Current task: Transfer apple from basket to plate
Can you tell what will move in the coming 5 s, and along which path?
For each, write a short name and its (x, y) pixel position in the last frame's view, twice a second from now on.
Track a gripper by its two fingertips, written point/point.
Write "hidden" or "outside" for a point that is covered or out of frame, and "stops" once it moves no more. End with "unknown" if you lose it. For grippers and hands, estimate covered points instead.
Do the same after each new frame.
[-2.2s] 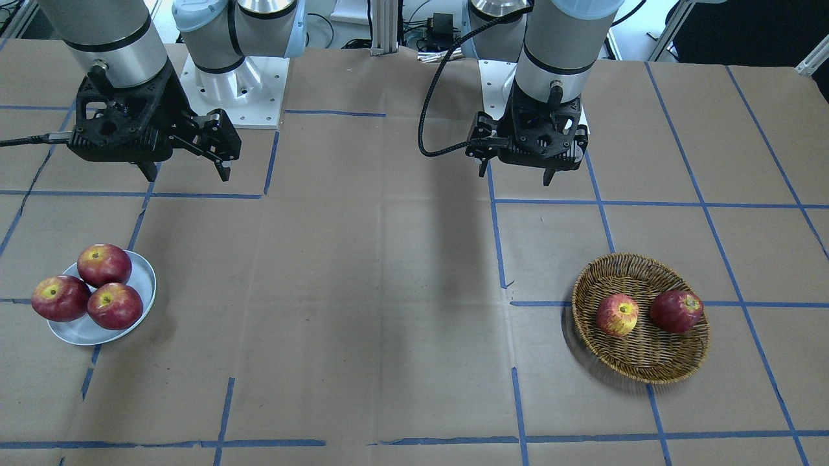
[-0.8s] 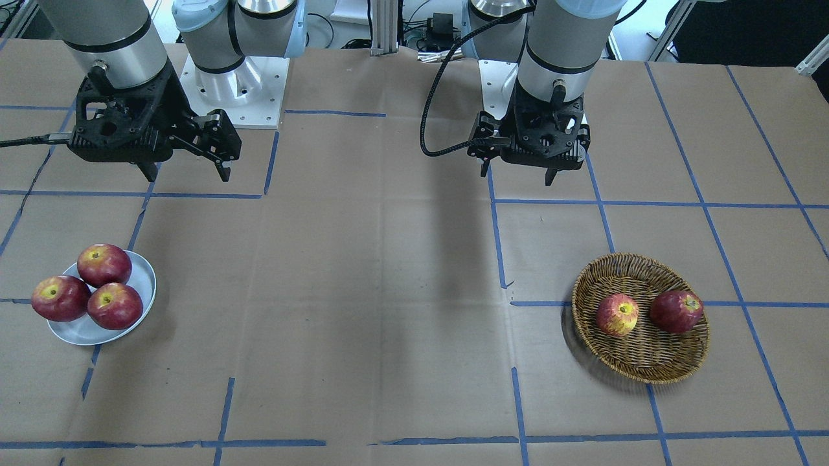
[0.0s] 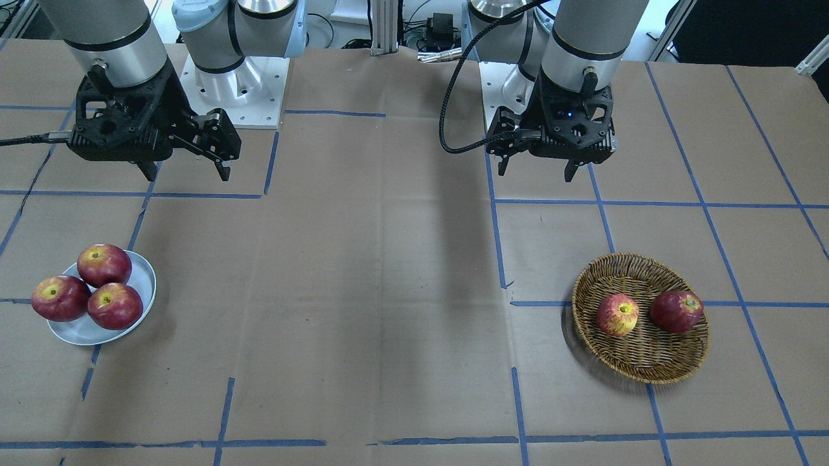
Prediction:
red-yellow apple: (618, 315) (618, 315) (618, 315) (618, 315) (618, 315) (618, 315) (605, 312) (557, 304) (525, 299) hidden hidden
robot's left gripper: (563, 178)/(503, 172) (604, 207)/(546, 198) (643, 275)/(591, 262) (640, 294)/(591, 282) (642, 307)/(594, 296) (636, 317)/(591, 307) (628, 325)/(598, 319) (602, 313)/(576, 309) (488, 298)/(460, 297) (399, 298)/(372, 297) (386, 306)/(360, 305)

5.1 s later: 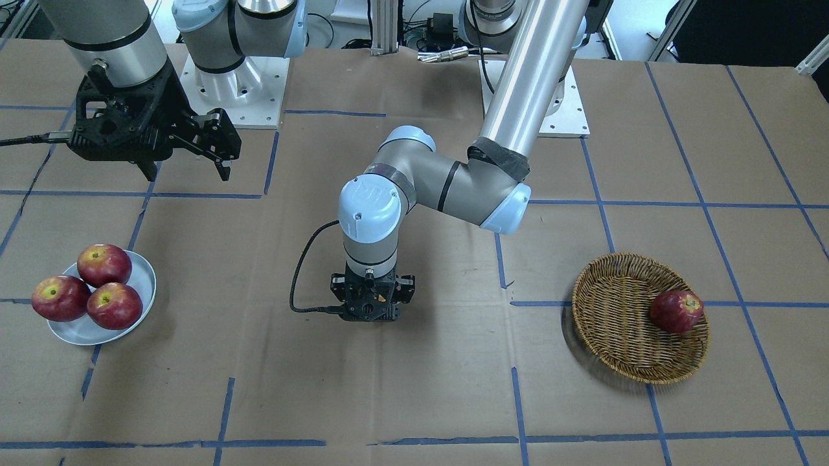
robot's left gripper: (386, 306)/(360, 305) (395, 296)/(349, 295) (460, 236)/(403, 233) (542, 176)/(482, 167) (550, 172)/(489, 163) (556, 171)/(494, 162) (557, 165)/(494, 158) (559, 161)/(495, 153) stops
robot's right gripper: (225, 176)/(158, 177) (225, 176)/(158, 177) (225, 177)/(158, 177) (229, 181)/(162, 181) (306, 229)/(244, 227) (378, 278)/(325, 274) (395, 296)/(345, 292) (397, 309)/(350, 305) (397, 306)/(360, 303) (384, 306)/(358, 304) (282, 292)/(252, 291)

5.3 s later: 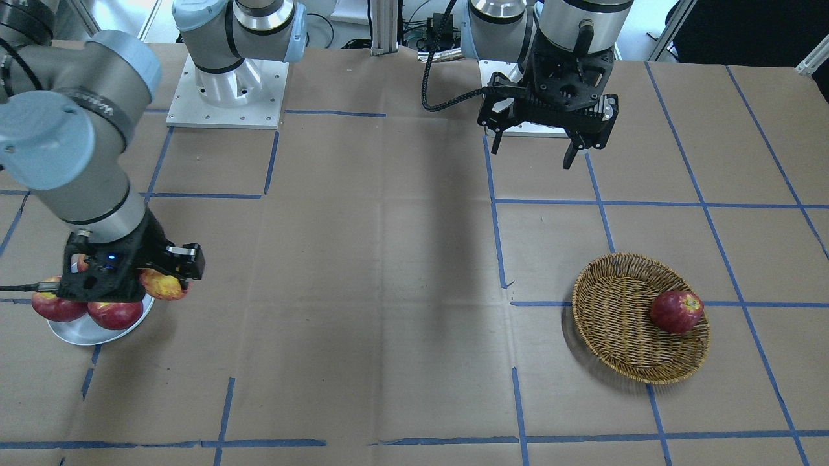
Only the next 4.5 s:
red-yellow apple: (161, 280) (127, 279) (93, 278) (70, 276) stops
robot's left gripper: (563, 165)/(498, 151) (563, 167)/(499, 152) (564, 156)/(499, 141) (570, 141)/(504, 126) (571, 131)/(505, 116) (574, 126)/(507, 111) (574, 127)/(507, 113) (572, 132)/(506, 117) stops
robot's right gripper: (188, 285)/(155, 284) (106, 273)/(74, 275) (90, 283)/(60, 285) (90, 286)/(60, 288) (96, 282)/(39, 285) (80, 264)/(19, 267) (98, 238)/(31, 241) (167, 197)/(99, 198) (211, 172)/(144, 170) (216, 162)/(149, 160)

